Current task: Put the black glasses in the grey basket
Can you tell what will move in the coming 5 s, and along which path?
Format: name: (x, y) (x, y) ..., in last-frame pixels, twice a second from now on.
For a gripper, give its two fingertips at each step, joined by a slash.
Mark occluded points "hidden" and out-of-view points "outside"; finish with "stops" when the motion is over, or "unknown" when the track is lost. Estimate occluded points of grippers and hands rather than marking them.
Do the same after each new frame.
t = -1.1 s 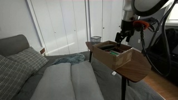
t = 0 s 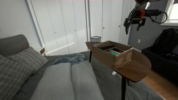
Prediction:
gripper: (137, 31)/(126, 31) (130, 35)/(121, 35) (129, 35)/(120, 35) (118, 40)/(110, 39) (113, 43)/(108, 43) (110, 42)/(105, 42) (112, 43)/(106, 43) (110, 44)/(106, 44) (110, 45)/(107, 45) (110, 45)/(108, 45) (110, 43)/(109, 43)

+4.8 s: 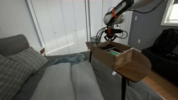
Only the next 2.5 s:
black glasses: hidden (108, 37) (106, 29) (102, 30) (98, 32) (96, 34)
gripper: (110, 44)/(109, 44) (109, 35)/(109, 35) (106, 25)/(106, 25) (101, 28)/(100, 28) (97, 30)/(96, 30) (95, 32)/(93, 32)

